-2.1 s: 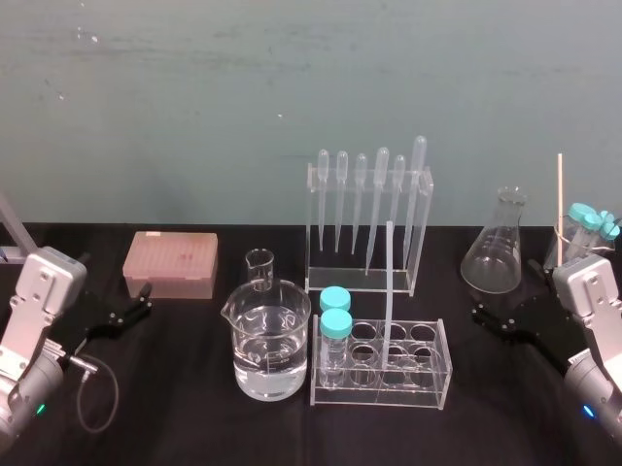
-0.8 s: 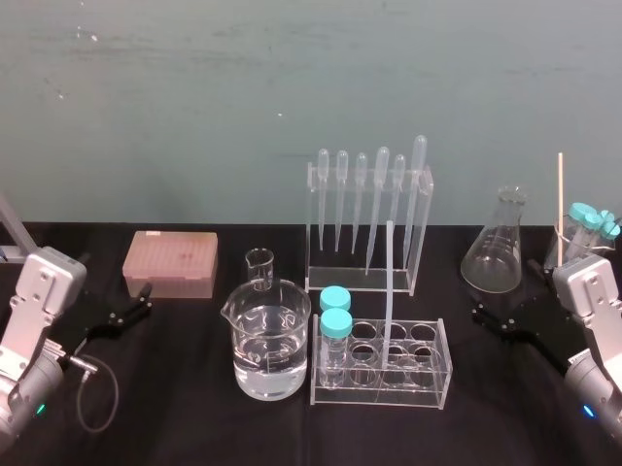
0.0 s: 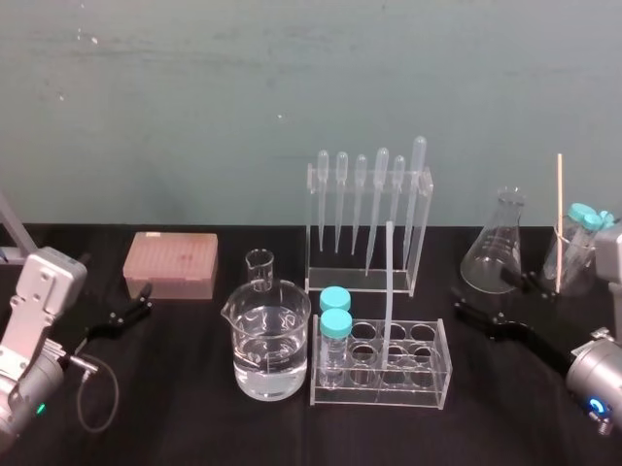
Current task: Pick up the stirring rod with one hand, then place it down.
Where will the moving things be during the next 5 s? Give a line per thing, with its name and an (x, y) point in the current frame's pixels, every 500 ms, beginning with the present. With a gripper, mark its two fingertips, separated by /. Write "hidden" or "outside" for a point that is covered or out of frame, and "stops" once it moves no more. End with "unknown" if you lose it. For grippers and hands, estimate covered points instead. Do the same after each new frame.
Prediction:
translucent white stirring rod: (389, 295) (389, 295) (389, 295) (389, 295) (389, 295) (389, 295) (392, 287) (400, 253) (414, 206) (420, 199) (421, 200)
robot's right gripper: (450, 288)/(499, 270) (403, 285)/(446, 265) (368, 263)/(409, 243) (362, 258)/(403, 238) (367, 255)/(397, 241) (380, 251)/(390, 246) (385, 249)/(388, 248) (393, 229)/(396, 227) (418, 157)/(422, 155) stops

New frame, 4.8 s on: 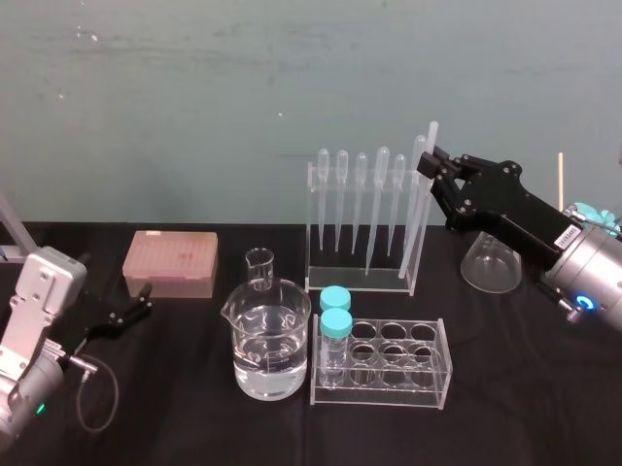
translucent white stirring rod: (420, 200) (422, 201) (421, 205) (419, 206) (418, 208) (416, 212) (413, 228) (409, 252) (403, 266) (397, 272) (395, 283)
robot's right gripper: (422, 156)/(426, 154) (424, 157)/(428, 154) (424, 160)/(428, 158) (422, 162)/(426, 159) (420, 164)/(424, 161) (417, 168)/(421, 165) (414, 180)/(417, 177) (406, 219)/(409, 216) (397, 227)/(400, 225) (392, 234)/(396, 231) (391, 246)/(395, 243)

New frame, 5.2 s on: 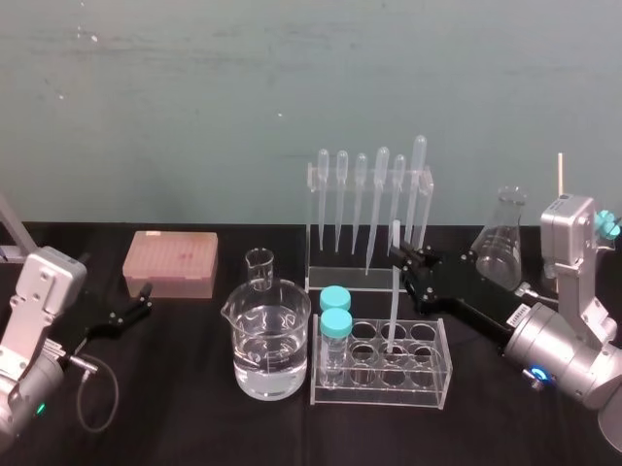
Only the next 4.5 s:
translucent white stirring rod: (395, 287) (393, 296) (393, 297) (392, 297) (392, 295) (399, 295) (418, 307) (422, 310) stops
robot's right gripper: (390, 250)/(393, 247) (386, 265)/(390, 263) (387, 261)/(391, 258) (381, 263)/(393, 254) (369, 270)/(401, 246) (366, 273)/(408, 242) (403, 287)/(452, 265) (479, 256)/(536, 247) (489, 260)/(546, 254) (488, 262)/(545, 255)

